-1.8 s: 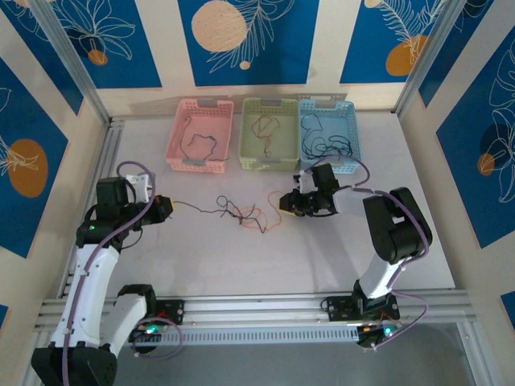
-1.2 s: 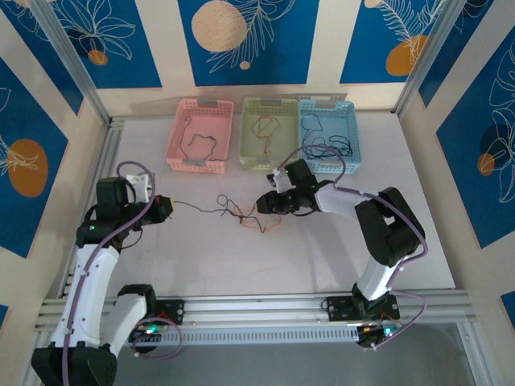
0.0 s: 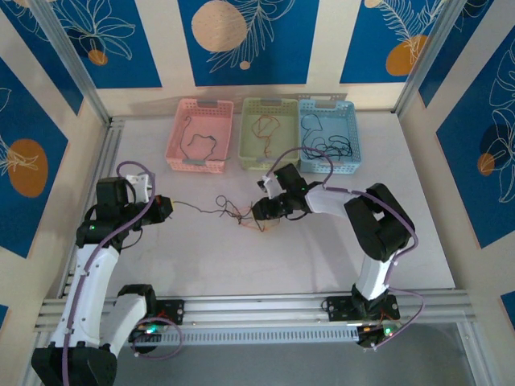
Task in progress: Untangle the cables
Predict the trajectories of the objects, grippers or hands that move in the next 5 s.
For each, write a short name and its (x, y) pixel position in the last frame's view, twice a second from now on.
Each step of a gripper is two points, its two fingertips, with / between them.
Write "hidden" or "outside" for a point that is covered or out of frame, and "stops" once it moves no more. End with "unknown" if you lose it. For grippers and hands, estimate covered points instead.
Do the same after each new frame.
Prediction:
red cable: (261, 216) (271, 213) (281, 209) (286, 205) (288, 191) (307, 165) (298, 172) (287, 184) (270, 204) (263, 214) (260, 219)
black cable: (211, 210) (210, 209) (208, 209) (208, 208) (206, 204) (199, 206) stops
black cable: (237, 213) (235, 211) (233, 208) (232, 207) (237, 199) (223, 204) stops
robot's left gripper: (172, 203)/(172, 203) (171, 203)/(172, 203) (167, 202)/(168, 202) (166, 203)/(167, 203) (163, 204)/(164, 203) (158, 205)/(159, 204) stops
robot's right gripper: (253, 215)/(258, 214) (297, 190)/(297, 190) (351, 195)/(351, 196) (338, 197)/(338, 197) (356, 159)/(356, 159) (385, 116)/(385, 116) (395, 113)/(395, 113) (315, 176)/(316, 176) (273, 207)/(273, 207) (243, 196)/(248, 196) (239, 208)/(248, 205)

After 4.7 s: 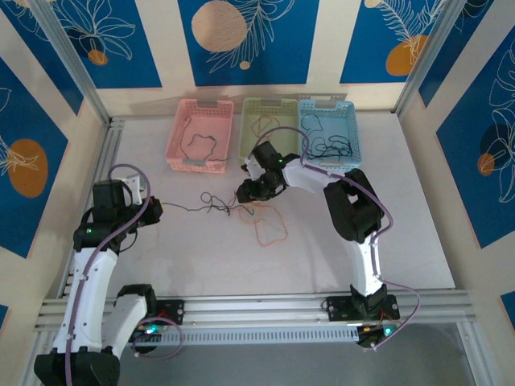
red cable: (260, 219) (259, 219) (260, 215) (266, 207) (276, 196) (278, 195) (274, 198) (270, 201) (267, 202) (286, 196) (310, 165)
robot's right gripper: (239, 201)/(248, 200) (238, 213)/(247, 207) (240, 209)/(246, 202) (251, 201)/(251, 201) (283, 183)/(284, 183) (296, 178)/(297, 178) (259, 186)/(266, 185) (263, 191)/(273, 186) (267, 195)/(274, 190) (275, 188)/(275, 188) (339, 182)/(339, 183)

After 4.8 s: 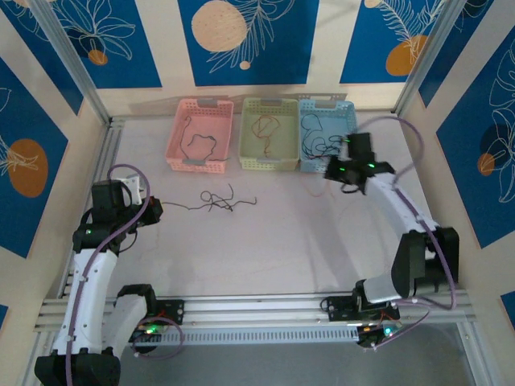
red cable: (321, 184) (293, 135) (271, 116) (269, 127) (272, 136) stops
black cable: (199, 203) (199, 203) (199, 203) (199, 203) (200, 203) (201, 203) (213, 211) (228, 220) (240, 227) stops
black cable: (226, 201) (226, 201) (226, 201) (226, 201) (227, 201) (228, 200) (242, 208) (260, 218) (274, 226) (275, 223) (275, 222)
robot's left gripper: (159, 204)/(160, 204) (159, 204)/(160, 204) (159, 204)/(160, 204) (159, 204)/(160, 204) (160, 204)/(160, 204) (161, 204)/(162, 204) (184, 204)/(185, 204) (199, 217)/(199, 217) (197, 223)/(198, 223) (200, 229)/(201, 229) (200, 230)/(201, 230)
robot's right gripper: (329, 169)/(329, 169) (312, 157)/(312, 157) (282, 103)/(282, 103) (272, 124)/(279, 127) (276, 129)/(285, 130) (312, 158)/(318, 159) (309, 174)/(320, 176) (284, 200)/(296, 202) (264, 212)/(278, 211) (257, 195)/(271, 193) (252, 212)/(264, 208)

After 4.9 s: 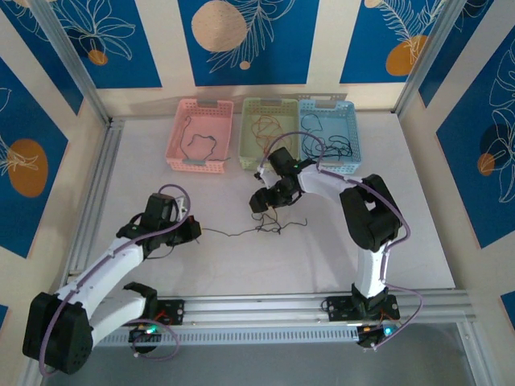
black cable: (241, 228) (242, 220) (243, 213) (248, 206) (256, 200) (253, 222) (253, 228) (252, 226) (252, 224) (250, 222) (240, 214)
black cable: (275, 223) (276, 217) (277, 212) (274, 209) (270, 207) (270, 237) (273, 244) (275, 241) (277, 238) (279, 233) (296, 201)
robot's left gripper: (200, 230)/(201, 230) (200, 230)/(201, 230) (199, 228)/(200, 228) (191, 213)/(192, 213) (180, 210)/(181, 210) (197, 224)/(197, 224) (202, 220)/(202, 220) (201, 219)/(202, 219) (201, 219)/(202, 219) (201, 219)/(202, 219) (185, 201)/(186, 201)
robot's right gripper: (253, 210)/(266, 206) (253, 217)/(262, 212) (266, 205)/(266, 205) (323, 191)/(323, 191) (327, 193)/(327, 194) (290, 186)/(290, 186) (270, 197)/(270, 197) (294, 185)/(307, 190) (271, 219)/(285, 222) (270, 229)/(270, 229) (318, 194)/(319, 195)

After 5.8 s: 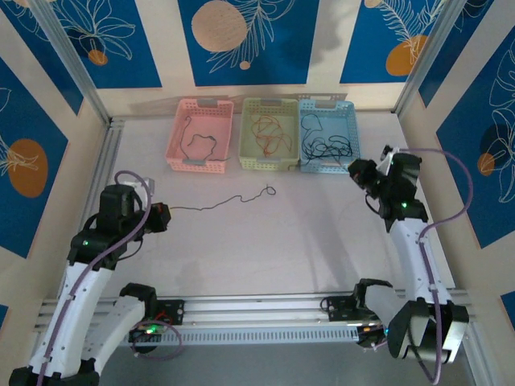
black cable: (224, 201) (227, 201) (230, 202) (238, 206) (243, 209) (242, 203) (236, 190) (230, 173) (278, 139) (319, 128) (329, 129)
black cable: (320, 152) (330, 134) (325, 138) stops
robot's left gripper: (167, 210)/(168, 209) (171, 208)/(172, 208) (174, 209)/(174, 209) (183, 205)/(184, 205) (187, 205)/(187, 205) (187, 206)/(187, 206) (193, 203)/(194, 203) (207, 211)/(207, 211) (185, 202)/(202, 199) (178, 210)/(197, 208) (178, 210)/(197, 208)
robot's right gripper: (352, 164)/(352, 165) (360, 133)/(361, 133) (339, 129)/(348, 141) (296, 152)/(307, 158) (253, 207)/(267, 194) (258, 214)/(266, 205) (259, 159)/(259, 159) (230, 152)/(230, 152) (301, 115)/(301, 115) (352, 109)/(352, 109) (351, 108)/(351, 108)

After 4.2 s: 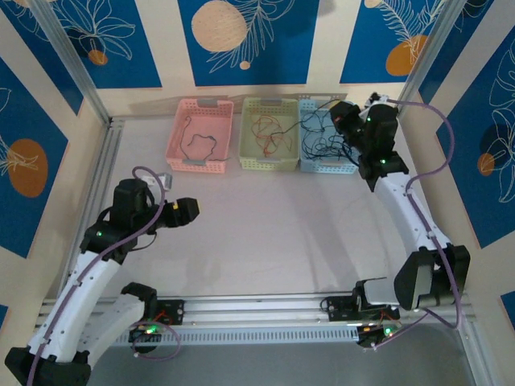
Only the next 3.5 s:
black cable: (311, 126) (325, 129) (329, 127) stops
robot's left gripper: (180, 207)/(198, 205) (178, 210)/(197, 208) (178, 210)/(198, 208) (179, 211)/(198, 209) (158, 201)/(186, 196) (147, 197)/(177, 197) (155, 186)/(182, 189) (156, 181)/(183, 184)
robot's right gripper: (332, 106)/(332, 106) (353, 113)/(353, 113) (350, 103)/(351, 103) (341, 104)/(349, 117) (347, 131)/(362, 144) (346, 192)/(365, 198) (335, 182)/(354, 184) (331, 180)/(358, 182)

